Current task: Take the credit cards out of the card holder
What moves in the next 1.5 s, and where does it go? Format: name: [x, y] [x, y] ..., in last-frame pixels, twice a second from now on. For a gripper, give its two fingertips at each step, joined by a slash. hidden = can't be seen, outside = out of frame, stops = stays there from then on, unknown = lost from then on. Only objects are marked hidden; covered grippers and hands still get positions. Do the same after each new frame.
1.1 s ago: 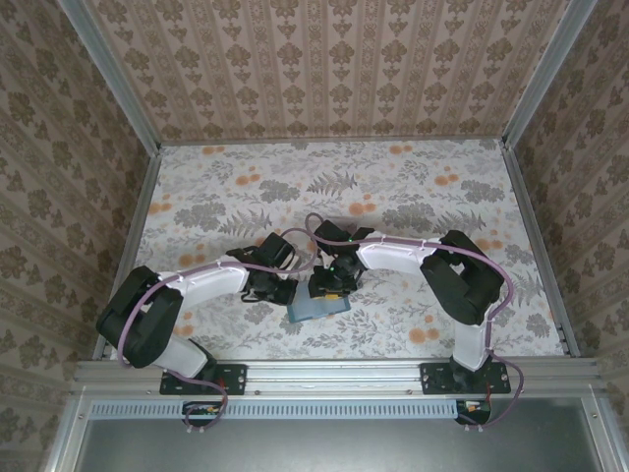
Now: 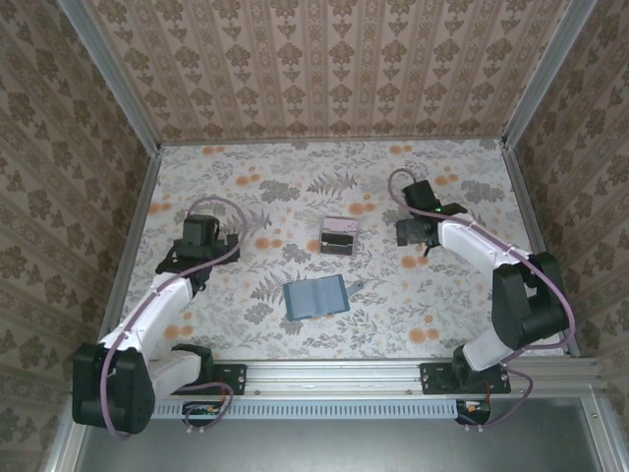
robot's left gripper: [192, 245]/[228, 242] [176, 243]/[211, 237] [190, 230]/[223, 229] [193, 225]/[226, 225]
robot's right gripper: [408, 235]/[444, 233] [428, 223]/[463, 226] [422, 217]/[456, 218] [422, 214]/[456, 215]

